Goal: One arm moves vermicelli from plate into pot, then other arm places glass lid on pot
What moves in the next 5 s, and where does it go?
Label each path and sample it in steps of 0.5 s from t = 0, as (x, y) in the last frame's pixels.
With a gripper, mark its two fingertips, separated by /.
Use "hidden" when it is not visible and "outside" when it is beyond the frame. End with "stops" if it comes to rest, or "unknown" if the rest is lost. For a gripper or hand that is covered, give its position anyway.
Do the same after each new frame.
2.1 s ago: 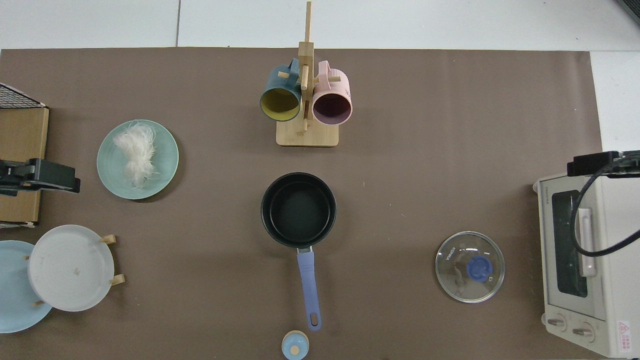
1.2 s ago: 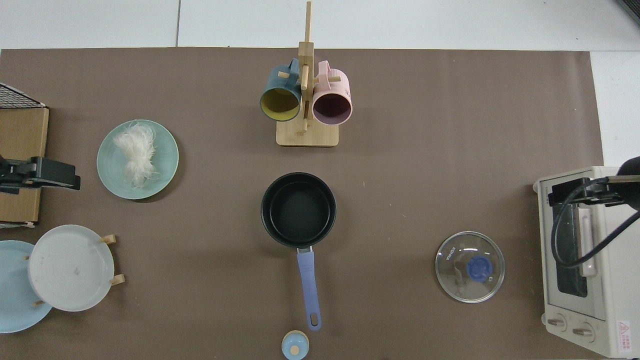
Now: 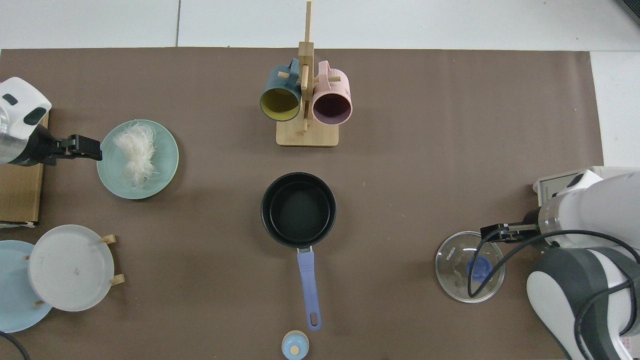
white vermicelli bundle: (137, 154) (137, 154) (137, 154) (137, 154) (137, 154) (133, 153) (156, 148) (218, 152) (276, 184) (297, 208) (298, 211)
glass lid with blue knob: (470, 266) (470, 266) (470, 266) (470, 266) (470, 266) (474, 264) (483, 252) (493, 235) (496, 224) (503, 226) (513, 233)
robot's left gripper: (97, 156)/(53, 161) (126, 141)/(90, 150) (137, 144)/(101, 148) (148, 138)/(112, 140) (156, 146)/(121, 148) (143, 154)/(126, 156) (149, 135)/(132, 139) (235, 142)/(218, 146) (294, 175)/(278, 177) (305, 200)/(290, 200) (308, 207)/(294, 208)
robot's right gripper: (532, 237)/(489, 238) (517, 250)/(476, 249) (506, 264)/(468, 263) (499, 271)/(462, 270) (492, 274)/(462, 273) (485, 272)/(468, 272) (494, 260)/(477, 260) (509, 241)/(490, 240) (512, 231)/(492, 230) (514, 230)/(494, 230) (530, 243)/(508, 242)

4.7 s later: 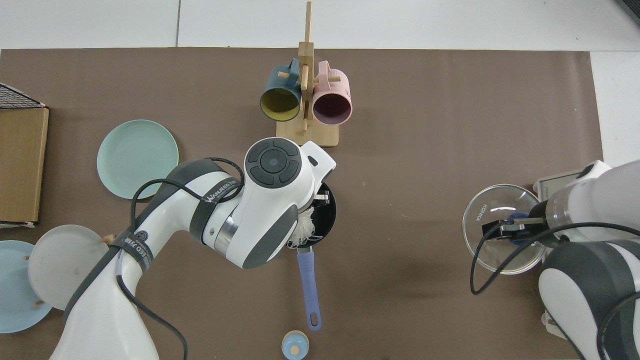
glass lid with blue knob: (508, 229) (516, 235) (489, 231) (419, 230) (364, 221) (320, 210) (300, 203) (295, 200) (294, 202) stops
robot's left gripper: (307, 206)/(292, 206) (307, 206)/(293, 206) (292, 182)/(255, 187) (250, 157)/(205, 167) (194, 165)/(140, 175) (159, 177)/(103, 184) (99, 182)/(43, 189) (104, 198)/(47, 207) (105, 200)/(49, 210) (109, 203)/(53, 212) (112, 198)/(57, 209)
robot's right gripper: (521, 236)/(501, 236) (529, 243)/(508, 243) (507, 240)/(486, 239) (428, 238)/(408, 235) (376, 229)/(357, 224) (328, 218)/(310, 211) (311, 202)/(294, 195) (301, 208)/(285, 200) (301, 210)/(285, 202) (303, 213)/(287, 205) (303, 214)/(288, 206)

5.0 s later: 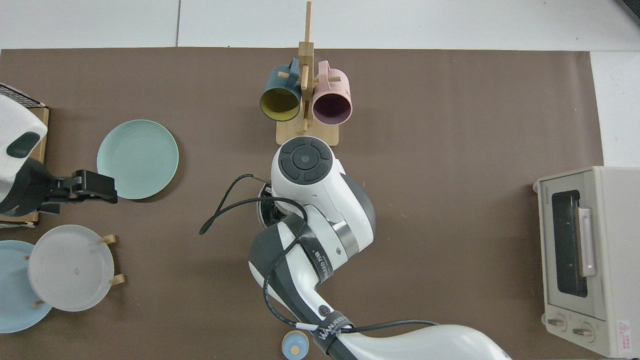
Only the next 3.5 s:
robot's left gripper: (112, 197)/(57, 208) (116, 195)/(61, 205) (123, 197)/(69, 205) (127, 198)/(73, 205) (125, 197)/(70, 205) stops
robot's right gripper: (303, 214)/(288, 206) (304, 216)/(288, 208) (305, 217)/(290, 210) (315, 225)/(280, 209) (327, 208)/(288, 193) (418, 168)/(373, 161) (509, 147)/(459, 147) (577, 147)/(526, 150)

